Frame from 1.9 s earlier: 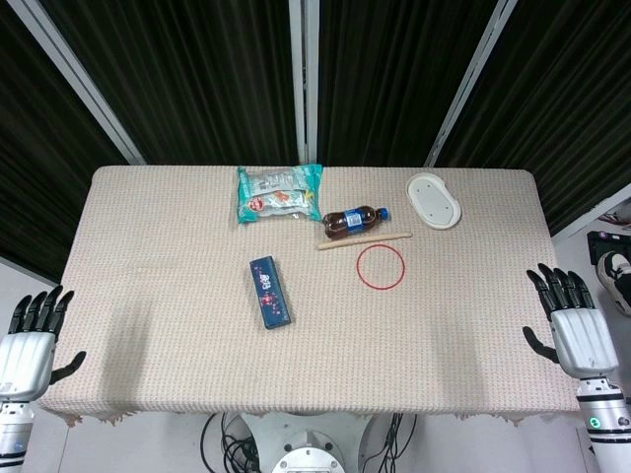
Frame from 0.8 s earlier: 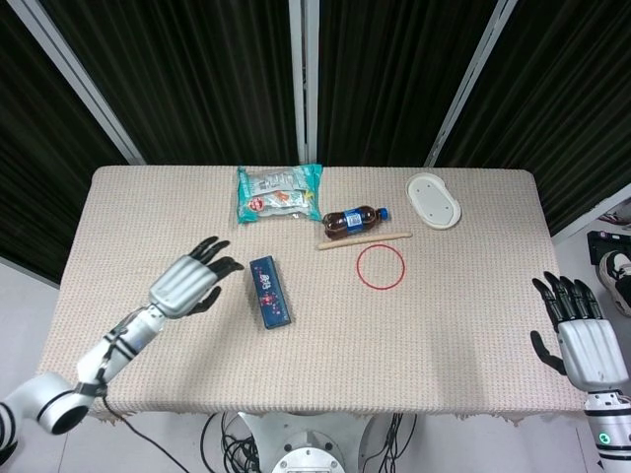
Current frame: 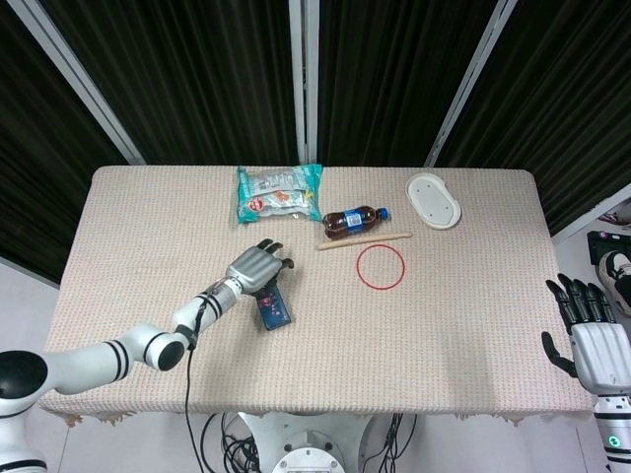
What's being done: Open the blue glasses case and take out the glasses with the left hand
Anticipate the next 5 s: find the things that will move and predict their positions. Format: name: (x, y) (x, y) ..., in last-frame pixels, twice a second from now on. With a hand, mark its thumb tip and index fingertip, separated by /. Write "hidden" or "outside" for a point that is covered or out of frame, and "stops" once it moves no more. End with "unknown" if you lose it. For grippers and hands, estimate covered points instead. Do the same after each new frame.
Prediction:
blue glasses case: (268, 295) (249, 301) (249, 301) (249, 300) (248, 297) (243, 289) (245, 280) (246, 277) (248, 280) (236, 291) (220, 300)
thin-framed glasses: hidden hidden hidden hidden hidden hidden (243, 290) hidden hidden (210, 299) (204, 298)
left robot hand: (273, 285)/(292, 266) (233, 290)/(249, 268) (247, 313)/(270, 282) (247, 311)/(267, 282) (245, 307)/(262, 281) (237, 296)/(255, 271) (236, 273)/(251, 253) (253, 286)/(267, 271) (265, 305)/(279, 294) (230, 311)/(242, 296) (190, 293)/(202, 274)
right robot hand: (544, 333)/(547, 281) (535, 330)/(536, 279) (532, 330)/(531, 279) (536, 331)/(536, 280) (538, 332)/(539, 280) (540, 334)/(541, 283) stops

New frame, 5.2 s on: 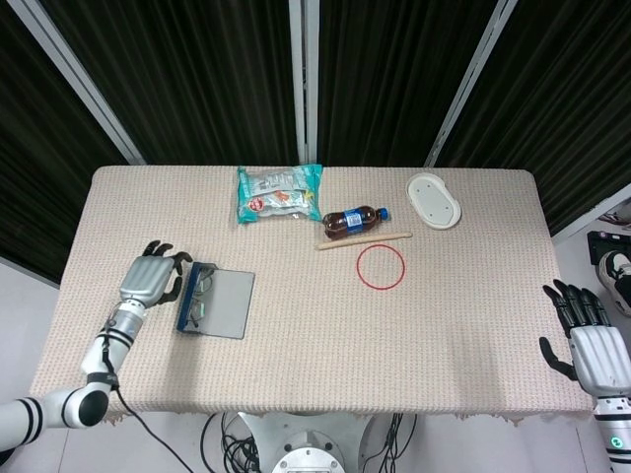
blue glasses case: (216, 302) (218, 306) (230, 336) (233, 342) (233, 342) (233, 342) (234, 338) (242, 318) (257, 292) (263, 284) (262, 282)
thin-framed glasses: (200, 298) (203, 299) (233, 320) (239, 324) (239, 324) (239, 324) (241, 320) (249, 302) (258, 297) (258, 318) (258, 316)
left robot hand: (180, 279)/(191, 260) (195, 282)/(205, 262) (243, 313)/(259, 287) (238, 320)/(256, 293) (234, 317)/(244, 301) (234, 317)/(240, 305) (237, 312)/(243, 302) (245, 295)/(252, 284) (258, 271)/(264, 260) (268, 266)/(278, 245) (269, 296)/(286, 254)
right robot hand: (542, 338)/(544, 286) (545, 339)/(548, 287) (544, 337)/(546, 286) (541, 336)/(543, 285) (545, 331)/(548, 279) (548, 330)/(551, 278) (550, 331)/(554, 279) (553, 331)/(559, 279) (556, 332)/(562, 280) (556, 333)/(562, 281) (553, 333)/(557, 281)

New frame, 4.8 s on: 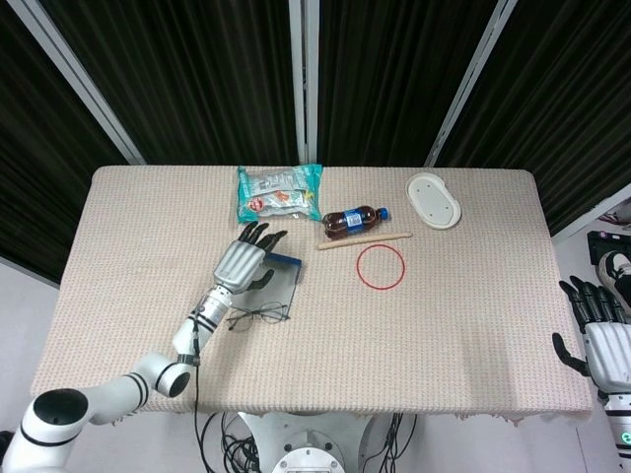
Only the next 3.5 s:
thin-framed glasses: (258, 316) (258, 316) (257, 316) (249, 312) (247, 311) (247, 309) (238, 335) (239, 347)
left robot hand: (272, 271)/(287, 232) (263, 322)/(285, 277) (255, 326)/(276, 283) (250, 313)/(260, 294) (247, 310)/(252, 300) (246, 309)/(248, 301) (237, 331)/(239, 322) (219, 334)/(226, 296)

